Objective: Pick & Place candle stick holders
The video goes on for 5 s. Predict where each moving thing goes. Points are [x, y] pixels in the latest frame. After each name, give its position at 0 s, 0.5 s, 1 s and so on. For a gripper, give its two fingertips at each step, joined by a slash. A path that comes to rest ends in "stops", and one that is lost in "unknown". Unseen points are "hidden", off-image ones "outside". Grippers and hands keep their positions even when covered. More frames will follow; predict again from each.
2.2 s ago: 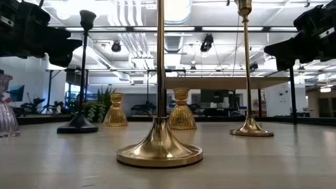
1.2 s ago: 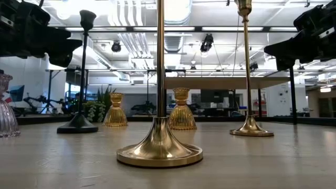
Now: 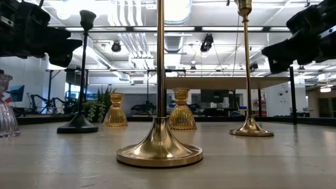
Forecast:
tall gold metal candlestick: [249, 71] [249, 71] [249, 71] [249, 71] [252, 64] [246, 51] [230, 41] [225, 41] [230, 52] [243, 55] [246, 55]
robot's right gripper: [263, 52]/[261, 53] [265, 50]/[256, 57] [255, 38]/[247, 45] [238, 36]/[232, 42] [235, 25]/[235, 25] [223, 17]/[223, 17] [218, 15]/[218, 15] [216, 21]/[216, 21] [226, 41]/[226, 41] [239, 47]/[239, 47] [244, 47]/[244, 47]

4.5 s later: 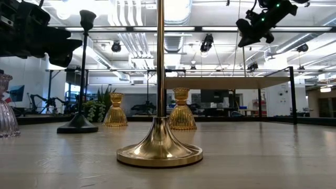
robot's right gripper: [239, 47]/[239, 47] [244, 47]/[244, 47] [244, 47]/[244, 47] [244, 47]/[244, 47] [243, 48]/[244, 49] [244, 51]/[251, 52] [245, 52]/[252, 53] [247, 53]/[252, 54] [251, 51]/[254, 53] [265, 32]/[266, 37] outside

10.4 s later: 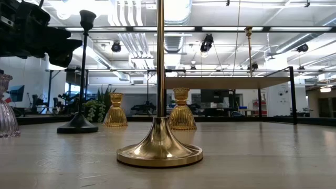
pink glass candle holder: hidden hidden [334, 96] [268, 66] [239, 61] [224, 64] [220, 66] stops
robot's right gripper: outside outside outside [268, 47]/[267, 48] [235, 47]/[235, 47] [227, 56]/[227, 56] [220, 59]/[220, 59] [221, 60]/[221, 61] [220, 60]/[220, 62] [219, 44]/[220, 46] [230, 20]/[230, 24]

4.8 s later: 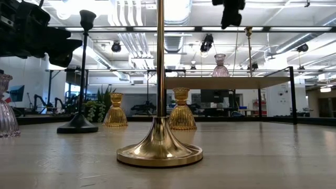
pink glass candle holder: [220, 67] [220, 67] [220, 67] [220, 67] [220, 67] [218, 69] [217, 70] stops
robot's right gripper: [223, 25]/[223, 29] [228, 36]/[227, 37] [224, 46]/[223, 46] [223, 53]/[222, 53] [220, 58]/[219, 58] [220, 61]/[220, 61] [219, 62]/[219, 62] [217, 63]/[217, 63] stops

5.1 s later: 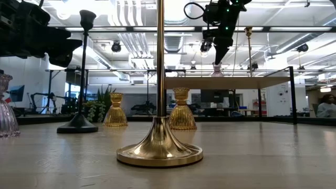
amber glass candle holder: [182, 110] [182, 110] [182, 110] [182, 110] [182, 110] [182, 110] [182, 110] [180, 110] [177, 110] [175, 110] [173, 110]
robot's right gripper: [217, 65]/[217, 64] [216, 64]/[216, 64] [215, 56]/[215, 56] [216, 29]/[216, 31] [212, 28]/[211, 30] [209, 55]/[207, 56] [197, 59]/[194, 59] [201, 82]/[196, 83] [195, 95]/[190, 94] [186, 73]/[181, 73] [183, 91]/[178, 90]

